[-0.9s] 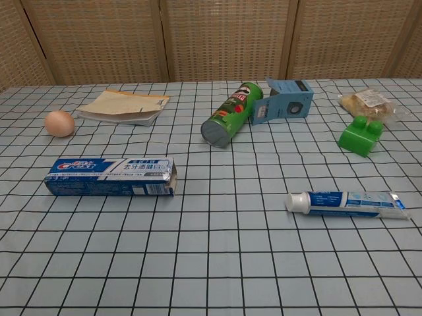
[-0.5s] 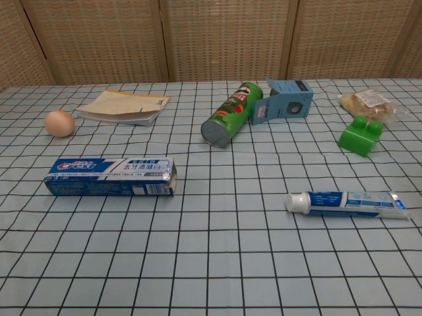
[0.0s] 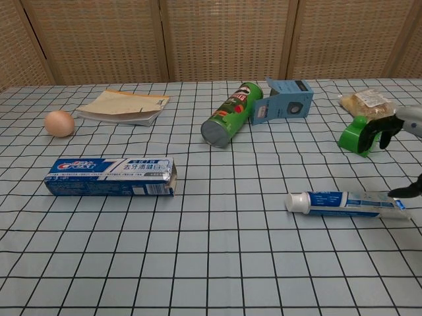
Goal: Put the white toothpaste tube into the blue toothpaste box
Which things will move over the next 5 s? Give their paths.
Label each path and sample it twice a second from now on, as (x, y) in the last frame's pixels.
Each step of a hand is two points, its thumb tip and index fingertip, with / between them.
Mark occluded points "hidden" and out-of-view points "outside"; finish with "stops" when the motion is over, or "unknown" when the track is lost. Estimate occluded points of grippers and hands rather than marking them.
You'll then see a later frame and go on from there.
white and blue toothpaste tube: (347, 204) (347, 204) (349, 203) (352, 204) (361, 188) (374, 162) (380, 153) (384, 149) (385, 96) (364, 23) (335, 4)
blue Crest toothpaste box: (111, 177) (111, 177) (111, 177) (111, 177) (111, 177) (111, 177) (111, 177) (109, 174) (123, 132) (148, 105) (175, 96)
left robot hand: outside outside outside outside outside (32, 178)/(69, 120) (88, 190)/(116, 151) (98, 189)/(109, 160) (112, 157)/(117, 119) (137, 138)/(136, 93) (163, 129)/(161, 83)
right robot hand: (388, 194)/(360, 152) (353, 217)/(332, 183) (364, 218)/(345, 190) (360, 214)/(347, 192) (369, 197)/(358, 177) (386, 172)/(375, 151) (393, 162)/(380, 141) (398, 158)/(385, 138) (402, 104)/(390, 84) (393, 26)/(380, 15) (367, 4)/(355, 0)

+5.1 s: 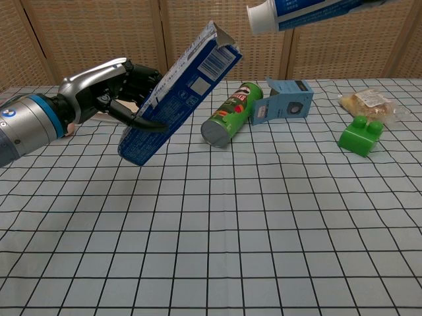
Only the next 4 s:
white and blue toothpaste tube: (329, 4) (316, 10) (309, 16) (270, 41) hidden hidden hidden hidden hidden
blue Crest toothpaste box: (180, 94) (191, 80) (212, 82) (236, 81) (255, 78) (212, 80) (139, 149) (139, 174) (141, 181)
left robot hand: (167, 128)/(166, 82) (176, 115)/(174, 66) (193, 118)/(193, 68) (219, 122)/(213, 71) (238, 109)/(224, 70) (196, 107)/(187, 67) (129, 165)/(132, 130) (126, 173)/(131, 126) (123, 157)/(130, 88)
right robot hand: (361, 3)/(349, 0) (339, 9)/(326, 0) (330, 16)/(318, 0) (304, 19)/(291, 0) outside outside outside (409, 54)/(421, 19) (418, 52)/(421, 18)

